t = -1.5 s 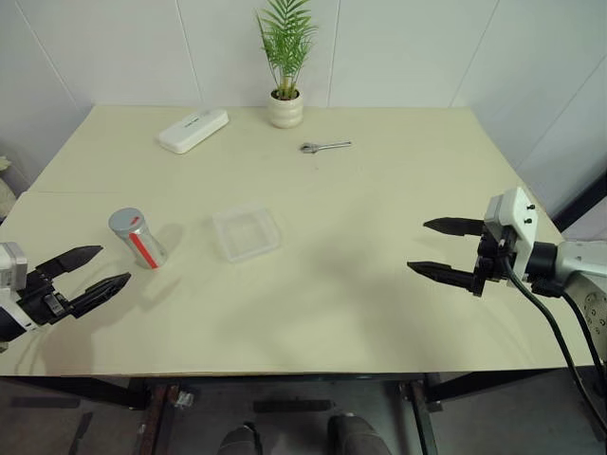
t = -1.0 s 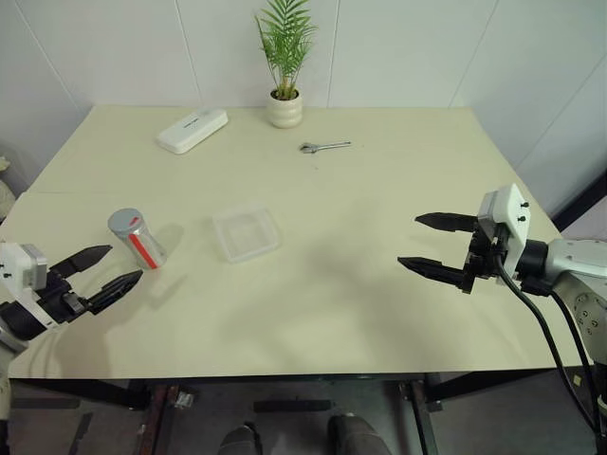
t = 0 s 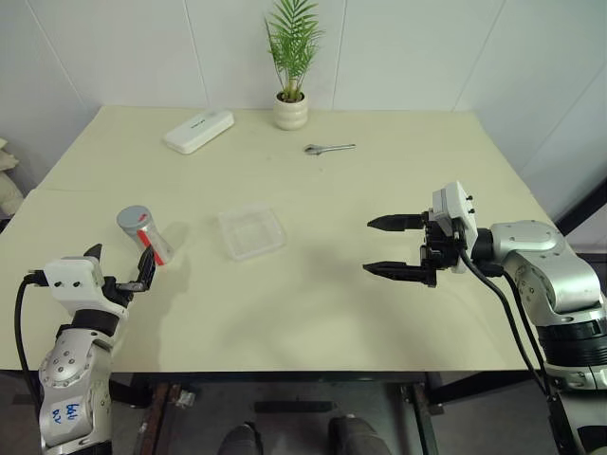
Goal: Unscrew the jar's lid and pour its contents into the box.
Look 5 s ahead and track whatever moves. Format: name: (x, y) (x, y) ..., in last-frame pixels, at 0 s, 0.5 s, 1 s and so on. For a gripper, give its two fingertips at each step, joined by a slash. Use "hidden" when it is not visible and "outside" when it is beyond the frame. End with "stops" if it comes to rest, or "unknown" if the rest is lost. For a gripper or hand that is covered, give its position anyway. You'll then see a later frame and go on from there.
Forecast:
clear jar with red stripe: (148, 240) (149, 239) (149, 238) (151, 238) (160, 238) (199, 226) (247, 210) (270, 217) (276, 218) stops
gray lid with red arrow: (134, 219) (136, 218) (137, 218) (139, 217) (150, 218) (192, 202) (242, 186) (267, 190) (273, 191) stops
left gripper: (101, 244)/(151, 246) (107, 235)/(156, 235) (114, 227)/(160, 225) (123, 222)/(164, 219) (133, 223)/(174, 221) (184, 200)/(217, 218) (238, 185)/(261, 212) (264, 187)/(283, 217) (268, 188)/(284, 221) stops
right gripper: (367, 224)/(362, 266) (367, 223)/(361, 265) (366, 222)/(360, 264) (366, 220)/(359, 263) (364, 216)/(355, 258) (356, 193)/(336, 234) (322, 149)/(285, 180) (301, 153)/(258, 183) (287, 169)/(249, 201) (286, 166)/(247, 197) (276, 171)/(249, 194)

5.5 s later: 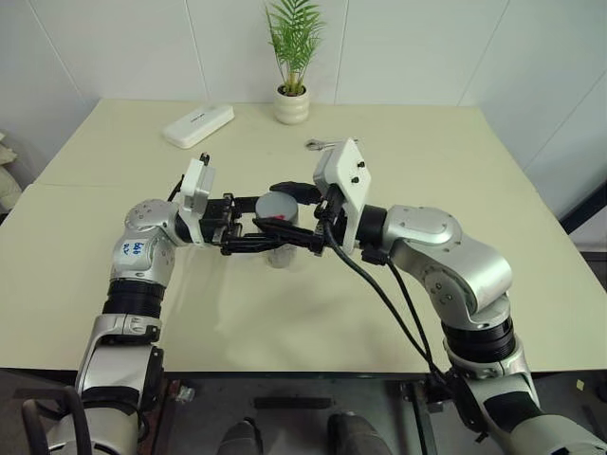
clear jar with red stripe: (279, 234) (282, 234) (275, 237) (274, 237) (275, 240) (277, 242) (276, 241) (270, 239) (266, 237) (266, 237) (277, 243)
gray lid with red arrow: (277, 208) (282, 207) (273, 210) (271, 210) (272, 212) (273, 214) (272, 213) (267, 211) (262, 210) (262, 210) (273, 215)
left gripper: (276, 202)/(286, 242) (280, 201)/(291, 242) (271, 204)/(281, 245) (269, 204)/(279, 246) (270, 207)/(282, 247) (271, 209)/(284, 248) (270, 208)/(284, 247) (265, 207)/(279, 245) (260, 205)/(276, 242) (260, 206)/(276, 242) (270, 211)/(282, 250)
right gripper: (269, 188)/(252, 221) (272, 186)/(258, 221) (260, 187)/(247, 242) (248, 183)/(234, 239) (243, 180)/(231, 236) (239, 179)/(228, 234) (245, 177)/(233, 229) (271, 178)/(254, 229) (306, 178)/(284, 226) (314, 173)/(290, 219) (257, 183)/(243, 235)

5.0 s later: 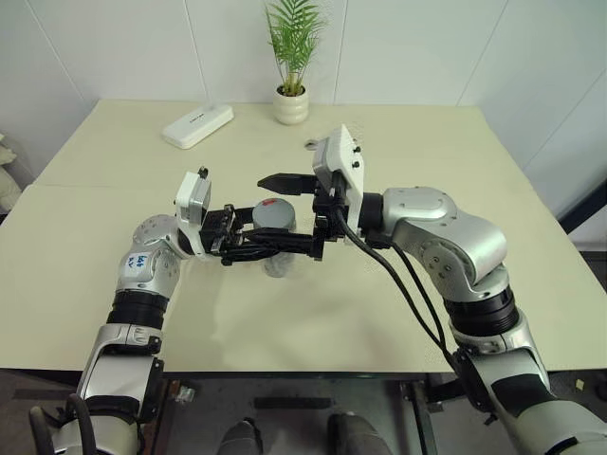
left gripper: (270, 211)/(282, 250) (274, 211)/(288, 250) (276, 211)/(290, 249) (275, 211)/(290, 248) (275, 211)/(290, 248) (275, 212)/(289, 248) (275, 212)/(290, 248) stops
right gripper: (257, 183)/(243, 235) (245, 181)/(235, 234) (248, 181)/(237, 233) (270, 183)/(259, 233) (282, 185)/(269, 236) (292, 190)/(279, 240) (292, 188)/(279, 239) (279, 169)/(262, 221) (261, 181)/(247, 232) (271, 180)/(254, 229) (278, 184)/(262, 234)

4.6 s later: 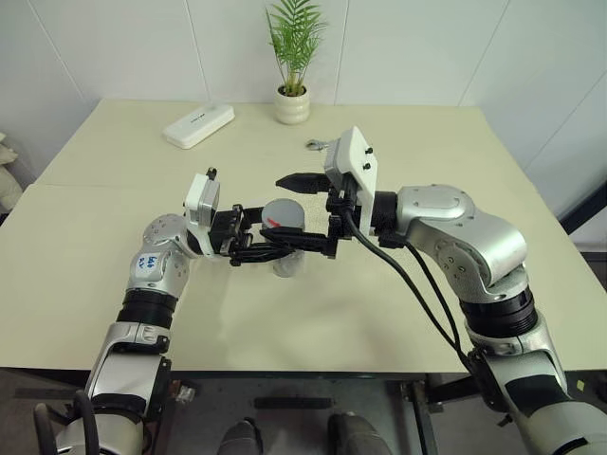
right gripper: (275, 183)/(259, 232) (279, 184)/(263, 234) (283, 185)/(268, 237) (284, 187)/(270, 234) (278, 191)/(267, 231) (277, 192)/(267, 231) (274, 194)/(266, 229) (271, 191)/(263, 228) stops

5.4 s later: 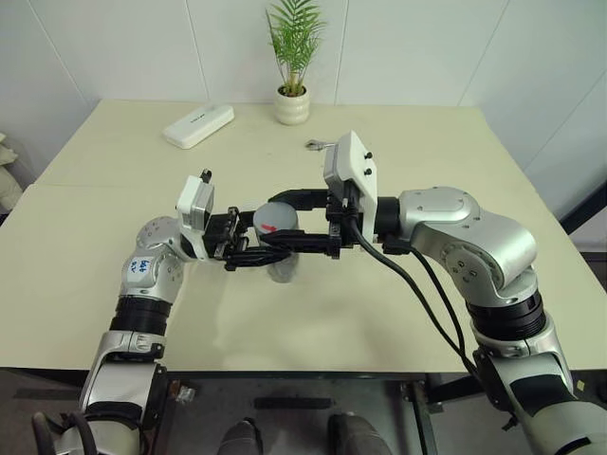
clear jar with red stripe: (280, 247) (280, 247) (280, 246) (281, 244) (282, 243) (283, 243) (285, 243) (286, 244) (289, 247) stops
gray lid with red arrow: (275, 220) (276, 219) (277, 218) (278, 216) (278, 215) (279, 215) (282, 217) (284, 217) (288, 220) (293, 225) (292, 224)
left gripper: (275, 215)/(291, 253) (276, 218)/(292, 252) (276, 217)/(292, 251) (277, 215)/(293, 249) (278, 215)/(293, 248) (279, 216)/(294, 249) (282, 218)/(296, 251) (283, 218)/(298, 251) (287, 221)/(300, 255) (292, 226)/(303, 261) (291, 225)/(301, 260)
right gripper: (267, 200)/(259, 237) (269, 199)/(258, 236) (271, 198)/(259, 233) (272, 197)/(260, 231) (274, 195)/(259, 229) (277, 196)/(259, 227) (283, 197)/(261, 227) (284, 198)/(263, 228) (288, 196)/(262, 230) (293, 192)/(260, 233) (293, 192)/(260, 232)

